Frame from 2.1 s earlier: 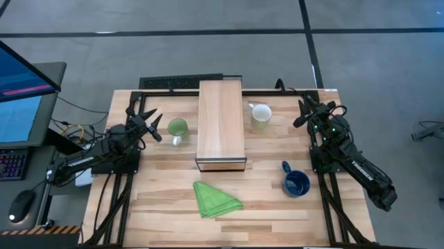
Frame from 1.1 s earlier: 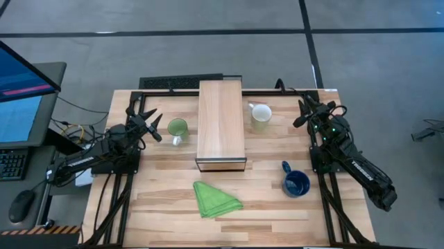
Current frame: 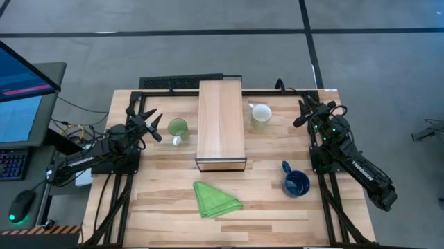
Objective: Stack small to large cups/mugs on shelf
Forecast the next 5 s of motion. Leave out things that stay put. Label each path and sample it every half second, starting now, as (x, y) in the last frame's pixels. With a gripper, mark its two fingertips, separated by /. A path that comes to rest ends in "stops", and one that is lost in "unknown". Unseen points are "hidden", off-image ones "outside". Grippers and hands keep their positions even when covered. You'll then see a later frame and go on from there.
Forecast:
robot's right gripper: (299, 100)/(305, 97) (301, 96)/(307, 92) (300, 86)/(306, 81) (288, 88)/(294, 82) (275, 98)/(281, 95) (266, 107)/(272, 103) (264, 112)/(270, 108) (264, 116)/(270, 112) (266, 114)/(268, 113) (266, 114)/(267, 113) (264, 106)/(265, 105)

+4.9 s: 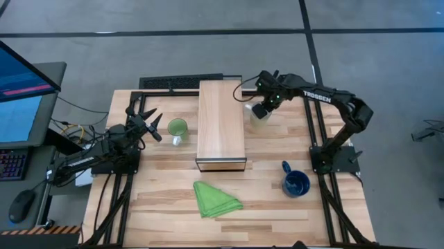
large pale green mug with white interior: (258, 113) (259, 100) (256, 87) (253, 83) (240, 84) (232, 86) (228, 87) (229, 88) (227, 90) (224, 92) (222, 94)
robot's right gripper: (264, 108)/(265, 107) (266, 95)/(267, 95) (265, 80)/(266, 79) (261, 78)/(262, 78) (248, 77)/(249, 76) (234, 76)/(235, 75) (233, 81)/(234, 80) (235, 84)/(236, 83) (232, 84)/(233, 83) (228, 88)/(229, 87) (228, 87)/(229, 85)

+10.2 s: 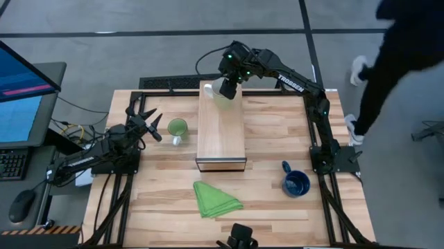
robot's left gripper: (157, 109)/(162, 114) (157, 109)/(162, 114) (157, 109)/(162, 114) (157, 110)/(162, 114) (158, 110)/(162, 114) (158, 110)/(162, 114) (165, 118)/(168, 123) (170, 132)/(171, 138) (173, 135)/(176, 140) stops
robot's right gripper: (223, 85)/(226, 77) (226, 77)/(231, 68) (244, 74)/(249, 65) (263, 78)/(269, 69) (275, 95)/(281, 87) (276, 100)/(282, 92) (280, 95)/(287, 88) stops

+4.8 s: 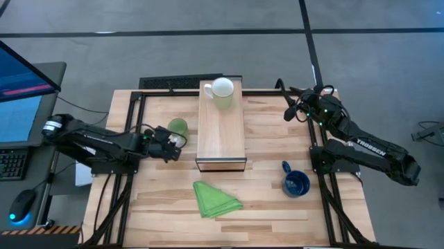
small green mug with white handle: (178, 130) (179, 128) (179, 127) (179, 126) (179, 125) (179, 124) (179, 124) (179, 124) (179, 124) (179, 122) (182, 119)
robot's left gripper: (171, 140)/(176, 143) (172, 137)/(177, 139) (172, 134)/(177, 136) (171, 132)/(176, 135) (169, 130)/(174, 133) (169, 129)/(174, 133) (170, 132)/(175, 135) (170, 130)/(172, 132) stops

